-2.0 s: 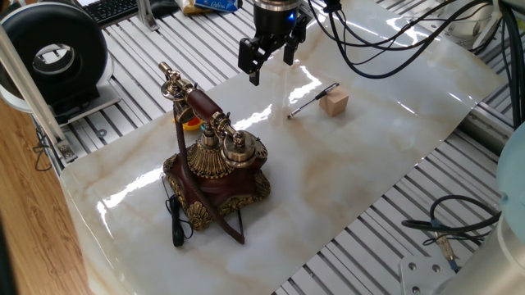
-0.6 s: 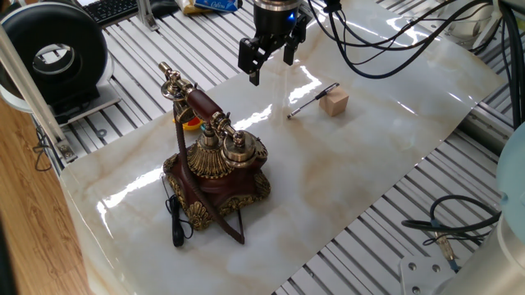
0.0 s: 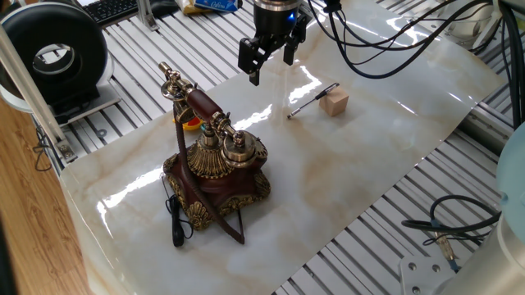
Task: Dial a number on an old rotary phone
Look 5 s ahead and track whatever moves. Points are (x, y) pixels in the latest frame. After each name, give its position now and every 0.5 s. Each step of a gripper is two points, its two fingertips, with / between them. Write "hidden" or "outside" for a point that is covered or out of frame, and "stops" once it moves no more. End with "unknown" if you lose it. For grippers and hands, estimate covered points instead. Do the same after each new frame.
gripper: (254, 81)/(286, 63) (254, 81)/(286, 63) (261, 72)/(261, 72) (251, 67)/(251, 66) (256, 65)/(257, 65) (261, 64)/(262, 63) (265, 62)/(267, 60) (266, 65)/(270, 60) (281, 73)/(285, 66) (295, 77)/(298, 68) (305, 91)/(306, 74)

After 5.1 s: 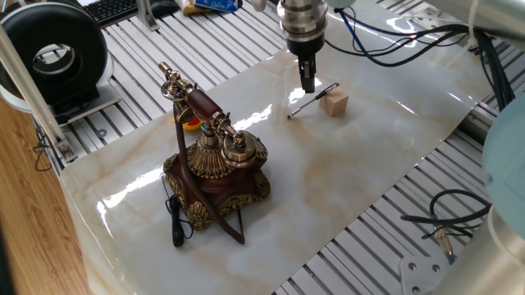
black and clear pen: (313, 101) (313, 101) (313, 101) (313, 101) (313, 101) (313, 101) (313, 101) (313, 101) (310, 94) (304, 89) (303, 87)
gripper: (308, 92)/(308, 74) (309, 95)/(307, 78) (310, 100)/(307, 85) (314, 104)/(310, 89) (315, 107)/(311, 91) (317, 108)/(312, 93) (316, 108)/(313, 98) (314, 103)/(314, 102) (311, 97)/(310, 96) (306, 91)/(306, 91) (304, 88)/(304, 87)

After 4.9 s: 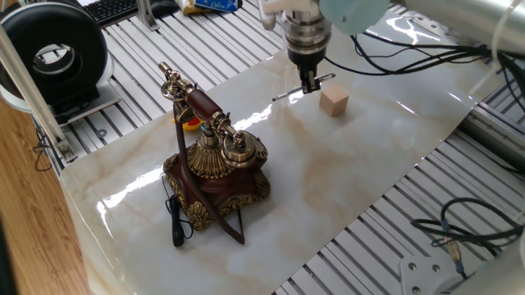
black and clear pen: (304, 87) (295, 85) (297, 89) (297, 92) (296, 100) (291, 111) (286, 118) (282, 121) (283, 120) (281, 122) (279, 123)
gripper: (306, 90)/(306, 89) (299, 88)/(299, 87) (297, 92)/(297, 91) (299, 94)/(299, 93) (298, 103)/(298, 103) (298, 111)/(298, 111) (288, 120)/(288, 119) (284, 123)/(284, 123) (284, 123)/(284, 122) (284, 123)/(284, 122) (281, 124)/(280, 124)

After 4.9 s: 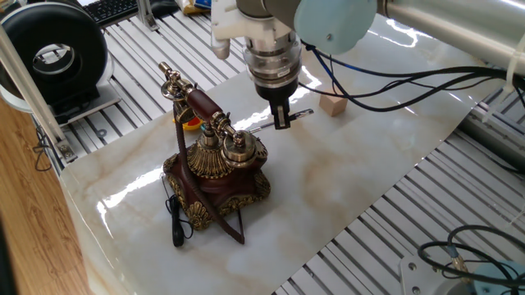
black and clear pen: (280, 122) (275, 124) (273, 125) (274, 125) (274, 125) (274, 125) (275, 125) (279, 124) (282, 125) (284, 129) (283, 132)
gripper: (281, 124)/(281, 124) (277, 126)/(277, 125) (274, 127)/(274, 126) (274, 125)/(274, 125) (272, 127)/(271, 126) (274, 129)/(274, 128) (278, 128)/(277, 128) (280, 124)/(280, 123) (286, 130)/(286, 129) (290, 133)/(290, 133) (287, 136)/(287, 136)

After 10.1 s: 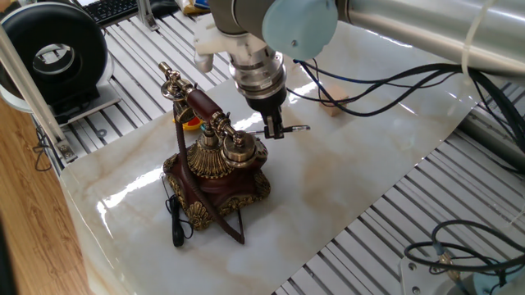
black and clear pen: (274, 131) (272, 132) (269, 134) (269, 133) (271, 130) (275, 125) (272, 113) (253, 109) (242, 107) (232, 105) (222, 103)
gripper: (277, 135)/(277, 134) (270, 137)/(270, 136) (267, 139)/(267, 138) (269, 141)/(269, 140) (274, 137)/(274, 137) (278, 130)/(278, 130) (277, 121)/(277, 120) (259, 116)/(259, 115) (232, 108)/(233, 107) (219, 108)/(219, 107) (224, 109)/(225, 109)

